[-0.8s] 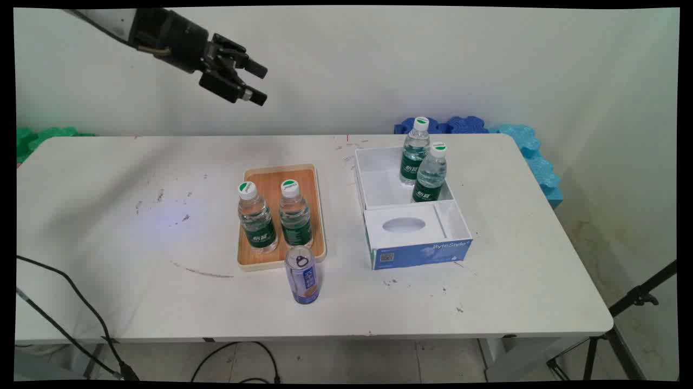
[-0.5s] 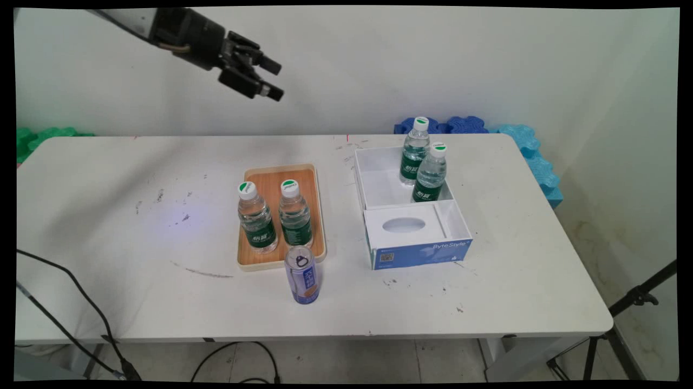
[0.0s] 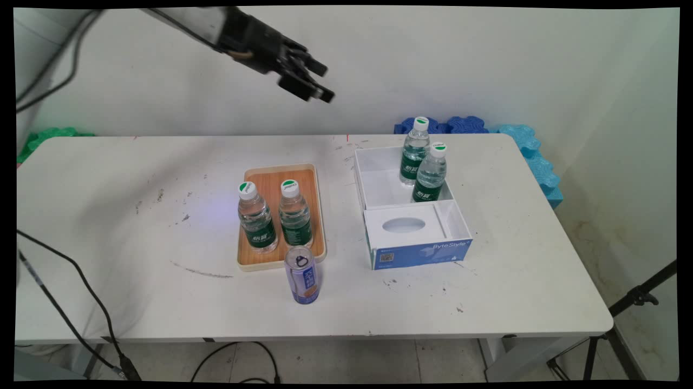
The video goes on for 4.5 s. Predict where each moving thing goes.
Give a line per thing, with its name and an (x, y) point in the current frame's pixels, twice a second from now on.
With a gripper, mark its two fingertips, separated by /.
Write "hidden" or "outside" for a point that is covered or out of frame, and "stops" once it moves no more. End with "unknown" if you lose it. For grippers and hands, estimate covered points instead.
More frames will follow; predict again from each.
green-label water bottle: (415, 152) (415, 152) (415, 152) (415, 152) (415, 152) (416, 152) (414, 138) (391, 116) (331, 123) (292, 148)
black robot gripper: (332, 98)/(326, 72) (362, 119)/(355, 95) (392, 140)/(385, 118) (408, 150)/(400, 128) (418, 154)/(410, 133) (423, 154)/(417, 137) (419, 138)/(414, 123) (395, 114)/(391, 102) (331, 123)/(331, 110) (292, 145)/(294, 129)

